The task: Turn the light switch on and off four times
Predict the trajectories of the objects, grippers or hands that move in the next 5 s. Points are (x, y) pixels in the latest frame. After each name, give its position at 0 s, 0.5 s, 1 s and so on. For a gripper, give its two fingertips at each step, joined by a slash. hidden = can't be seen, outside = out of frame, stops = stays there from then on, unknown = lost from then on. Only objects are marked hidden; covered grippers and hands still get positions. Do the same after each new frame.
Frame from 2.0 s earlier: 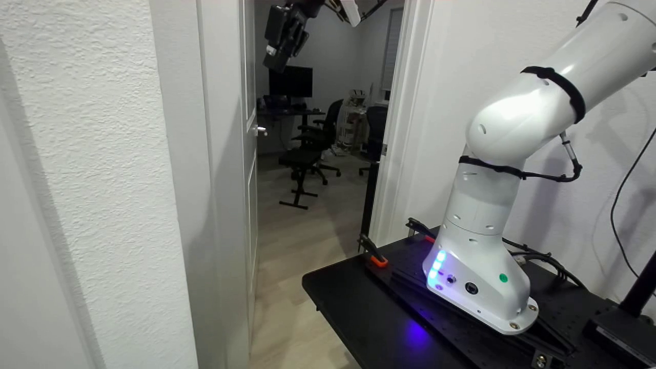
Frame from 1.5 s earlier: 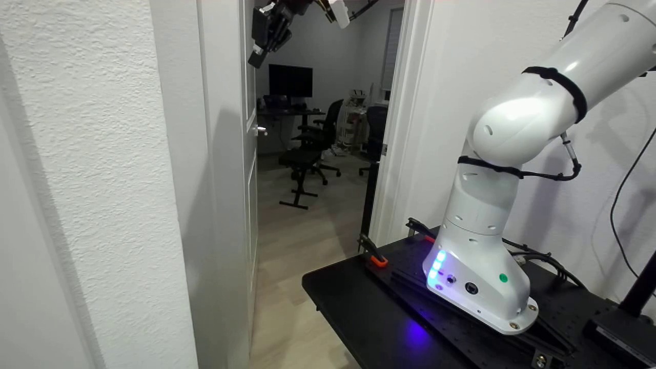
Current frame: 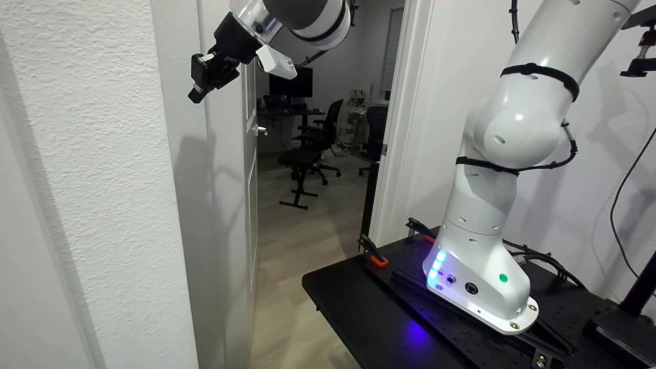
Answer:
gripper: (193, 99)/(193, 99) (181, 108)/(181, 108) (177, 113)/(177, 113) (167, 112)/(166, 112) (154, 115)/(154, 115) (154, 119)/(153, 119) (172, 125)/(162, 126) (225, 105)/(202, 104) (270, 89)/(248, 84) (283, 83)/(262, 77) (276, 79)/(266, 76)

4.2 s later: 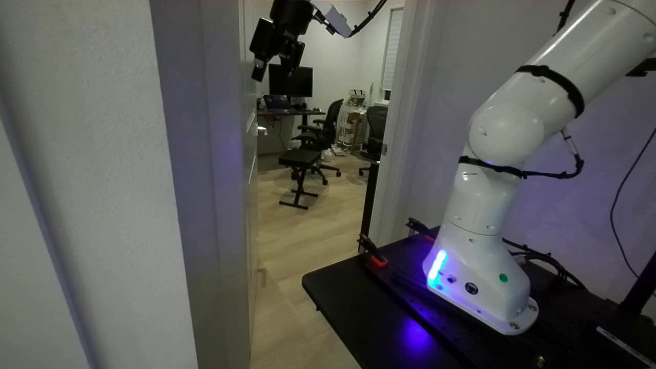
gripper: (278, 86)/(256, 80) (281, 82)/(264, 77) (270, 73)/(265, 71) (248, 65)/(248, 65) (221, 78)/(221, 78) (196, 93)/(196, 93) (183, 101)/(183, 101) (174, 97)/(174, 97) (161, 96)/(161, 96) (150, 90)/(150, 90) (148, 88)/(147, 88)

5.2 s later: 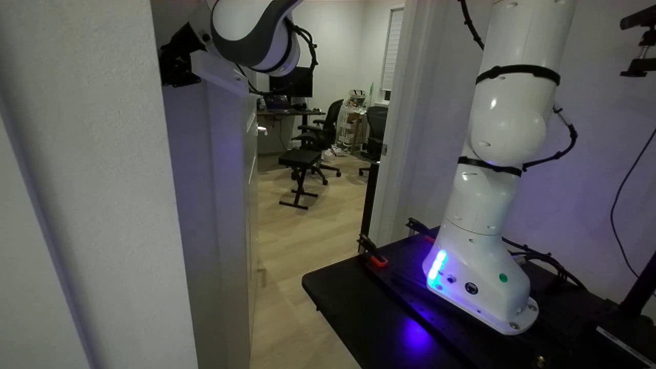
gripper: (147, 88)/(147, 88) (147, 90)/(147, 90) (147, 91)/(147, 91) (148, 92)/(147, 92) (151, 103)/(150, 103) (163, 123)/(163, 123) (217, 119)/(203, 117) (276, 91)/(255, 86) (309, 79)/(298, 75) (315, 78)/(306, 76) (291, 67)/(284, 66)

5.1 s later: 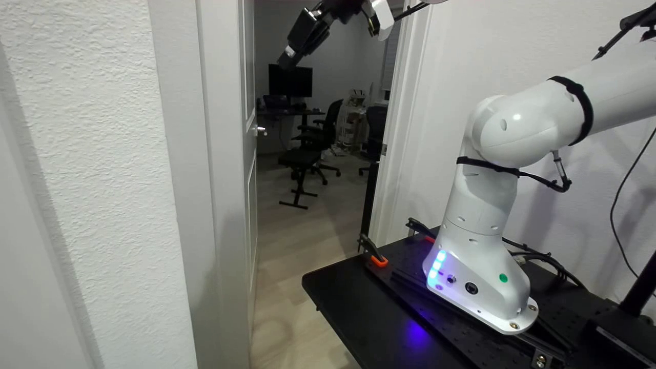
gripper: (286, 66)/(280, 65) (251, 76)/(251, 76) (229, 104)/(229, 104) (215, 118)/(215, 118) (201, 104)/(201, 104) (192, 101)/(192, 101) (179, 99)/(179, 99) (169, 102)/(169, 102) (165, 106)/(165, 106) stops

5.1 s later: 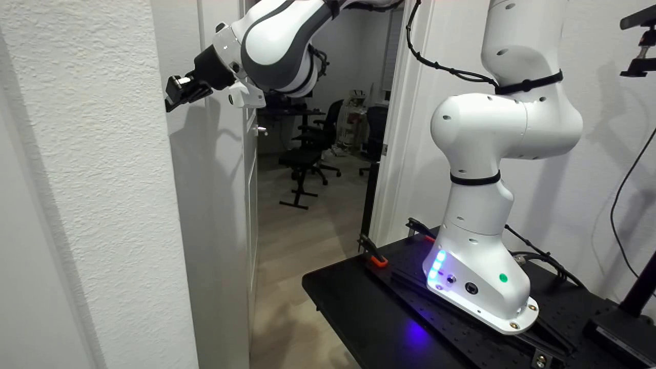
gripper: (164, 107)/(164, 107) (159, 106)/(159, 106) (157, 106)/(157, 106) (157, 107)/(156, 107) (161, 107)/(152, 107) (176, 104)/(152, 104) (178, 108)/(152, 109) (170, 110)/(158, 111) (164, 106)/(164, 106) stops

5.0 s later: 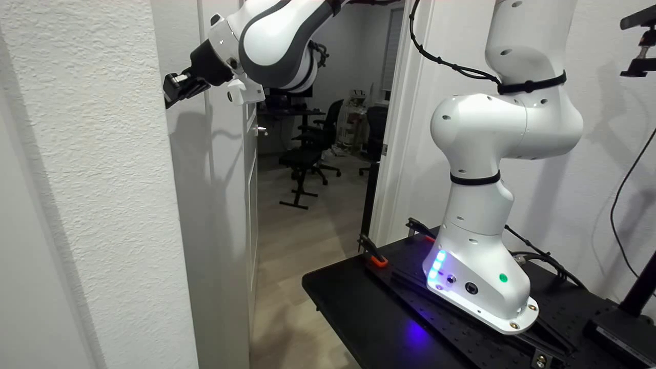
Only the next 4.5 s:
gripper: (162, 104)/(162, 104) (162, 104)/(162, 104) (162, 104)/(162, 104) (162, 102)/(162, 102) (158, 105)/(157, 105) (159, 106)/(158, 106) (159, 104)/(159, 104) (155, 97)/(154, 97) (154, 103)/(154, 103) (152, 126)/(152, 126)

